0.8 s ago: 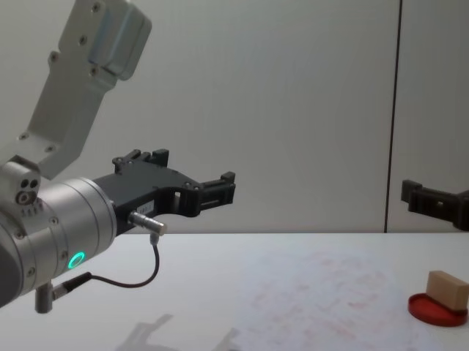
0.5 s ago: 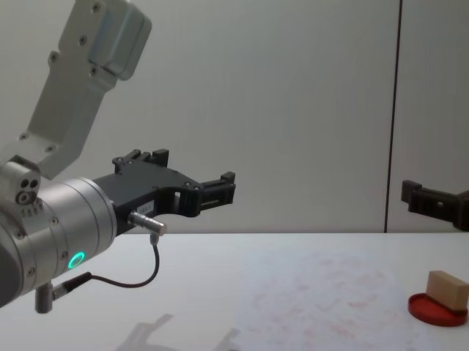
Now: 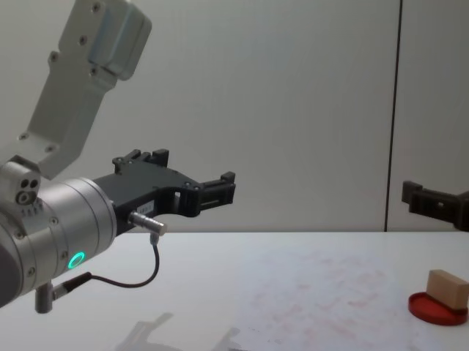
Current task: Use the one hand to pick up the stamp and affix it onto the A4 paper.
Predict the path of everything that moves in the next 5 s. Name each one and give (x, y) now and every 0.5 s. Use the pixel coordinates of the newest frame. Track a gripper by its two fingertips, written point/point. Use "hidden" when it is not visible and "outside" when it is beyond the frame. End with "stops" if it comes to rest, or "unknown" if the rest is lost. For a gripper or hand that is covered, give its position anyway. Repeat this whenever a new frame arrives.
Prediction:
wooden block stamp: (448, 291) (448, 291) (448, 291) (448, 291) (448, 291) (448, 291) (439, 271) (417, 259) (384, 272) (378, 306) (378, 321)
right gripper: (407, 192)/(468, 184) (414, 217)/(468, 207) (420, 243)/(468, 231) (425, 266)/(468, 253) (431, 282)/(468, 270) (440, 295)/(468, 288) (432, 276)/(458, 272) (412, 265)/(435, 261) (380, 279)/(405, 275) (375, 313)/(400, 307) (375, 329)/(400, 323)

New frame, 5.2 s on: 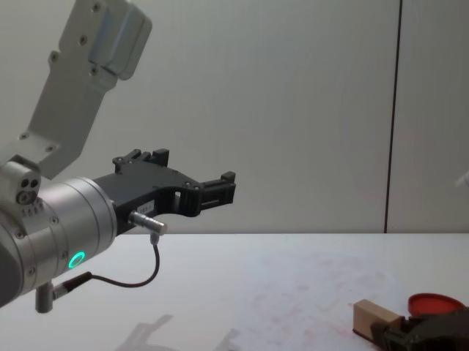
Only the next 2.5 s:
wooden block stamp: (378, 323) (385, 299) (411, 251) (437, 246) (445, 266) (447, 276)
right gripper: (375, 331)/(400, 325) (382, 306)/(407, 301) (408, 257)/(432, 253) (433, 252)/(457, 249) (440, 273)/(465, 268) (443, 283)/(467, 278)

